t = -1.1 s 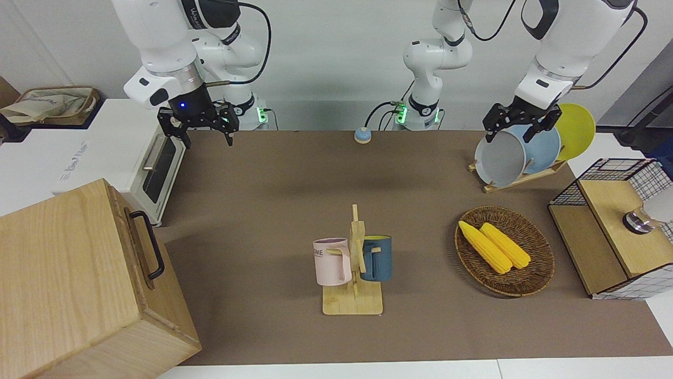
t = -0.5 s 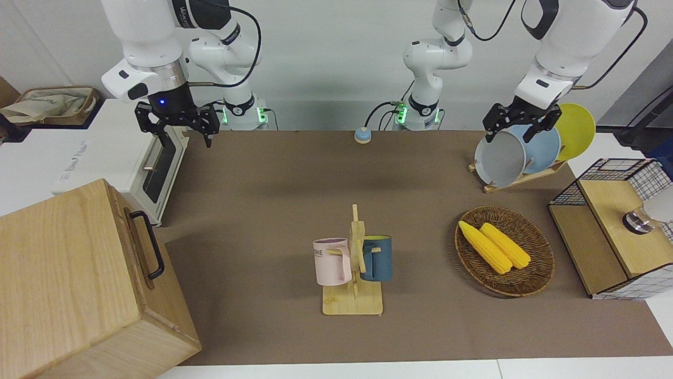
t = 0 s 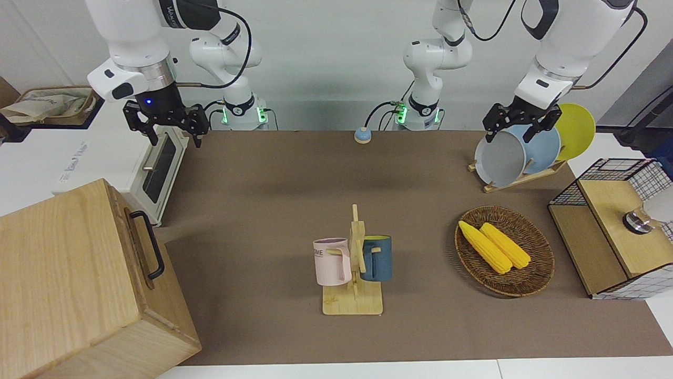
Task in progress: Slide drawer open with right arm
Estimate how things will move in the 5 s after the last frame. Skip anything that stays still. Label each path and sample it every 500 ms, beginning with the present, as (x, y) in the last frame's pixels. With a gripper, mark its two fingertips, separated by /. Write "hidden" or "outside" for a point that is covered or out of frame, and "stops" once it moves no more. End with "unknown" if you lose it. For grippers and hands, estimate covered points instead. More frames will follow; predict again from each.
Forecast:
wooden drawer with black handle: (86, 280) (86, 280) (86, 280) (86, 280) (86, 280) (86, 280) (86, 280) (86, 280) (86, 280) (98, 274) (138, 256)
left gripper: (154, 144)/(198, 146) (151, 142)/(196, 147) (159, 144)/(205, 155) (168, 153)/(213, 171) (176, 170)/(212, 190) (170, 203)/(192, 226) (148, 227)/(165, 248) (143, 237)/(156, 251) (145, 242)/(151, 249) (161, 237)/(166, 243) (206, 218)/(212, 224)

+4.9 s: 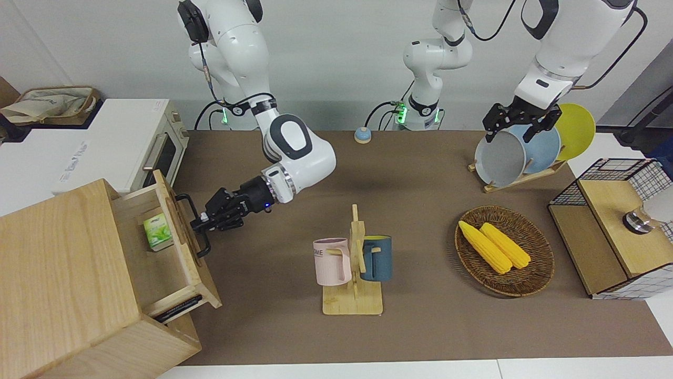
wooden drawer with black handle: (125, 262) (174, 240) (181, 238) (188, 235) stops
small green packet: (159, 232) (211, 210) (218, 207) (225, 204) stops
left gripper: (192, 223)/(198, 230) (244, 203)/(250, 209) (250, 199)/(256, 206) (258, 196)/(263, 203) (260, 194)/(267, 204) (263, 188)/(273, 205) (267, 182)/(279, 207) (272, 175)/(289, 196) (274, 151)/(304, 168) (248, 132)/(287, 143) (216, 132)/(261, 134)

